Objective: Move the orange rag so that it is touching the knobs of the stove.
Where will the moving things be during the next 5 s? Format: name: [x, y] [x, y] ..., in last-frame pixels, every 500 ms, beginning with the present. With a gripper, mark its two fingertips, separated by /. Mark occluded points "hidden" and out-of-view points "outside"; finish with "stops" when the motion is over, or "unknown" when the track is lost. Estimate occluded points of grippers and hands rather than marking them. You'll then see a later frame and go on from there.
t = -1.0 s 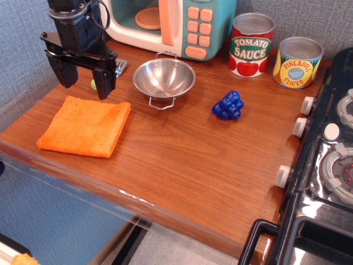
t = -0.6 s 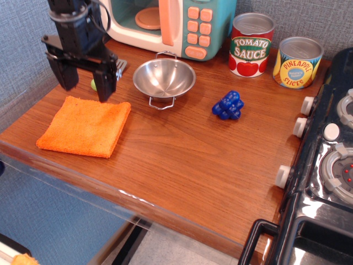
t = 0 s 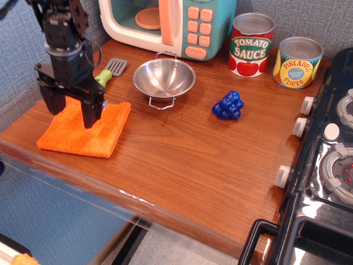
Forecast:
orange rag: [85, 127] [85, 127] [88, 128] [95, 129] [102, 130] [144, 140] [186, 150] [208, 168] [219, 196] [210, 192] [210, 192]
black robot gripper: [57, 114]/[90, 127] [61, 133]/[92, 145] [64, 134]/[94, 146] [71, 135]/[102, 147] [78, 136]/[109, 149] [118, 143]/[150, 159] [159, 150]/[191, 168] [181, 167]/[213, 188] [189, 194]/[223, 216] [170, 171]/[210, 189] [150, 139]/[194, 158]

